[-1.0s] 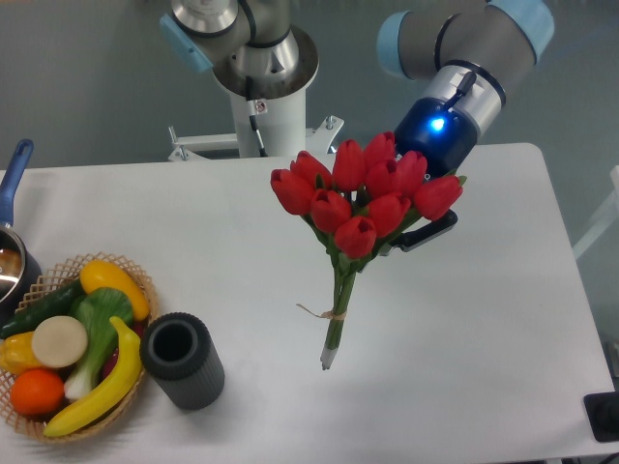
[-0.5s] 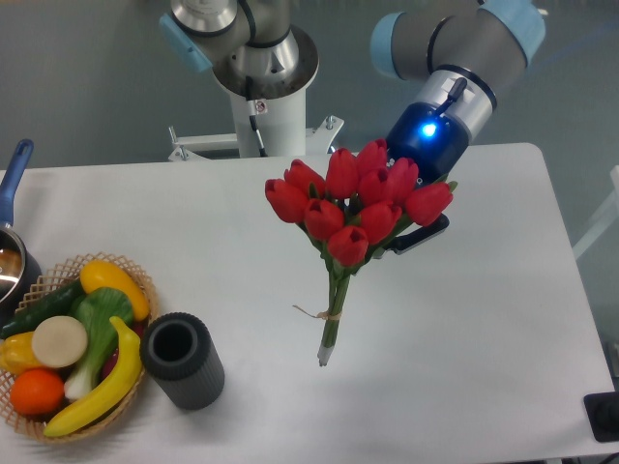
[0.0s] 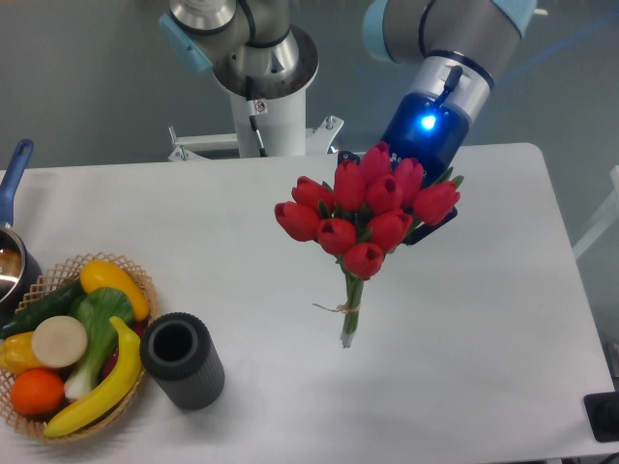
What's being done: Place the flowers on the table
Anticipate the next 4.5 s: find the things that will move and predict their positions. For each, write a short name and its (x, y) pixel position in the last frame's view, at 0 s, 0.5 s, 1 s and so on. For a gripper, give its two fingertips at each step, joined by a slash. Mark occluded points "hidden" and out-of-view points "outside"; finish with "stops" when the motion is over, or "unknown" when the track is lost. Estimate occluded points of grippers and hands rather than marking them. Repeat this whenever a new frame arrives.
red tulip bouquet: (364, 224) (369, 235) (365, 255) (366, 275) (367, 295) (359, 315) (352, 327) (354, 337) stops
gripper: (368, 269)/(341, 255) (386, 261)/(358, 254) (397, 267)/(371, 264) (402, 267)/(381, 264) (405, 280)/(386, 274) (389, 305)/(373, 297) (377, 317)/(362, 308) (380, 322)/(355, 307) (395, 322)/(346, 301) (434, 279)/(378, 258)

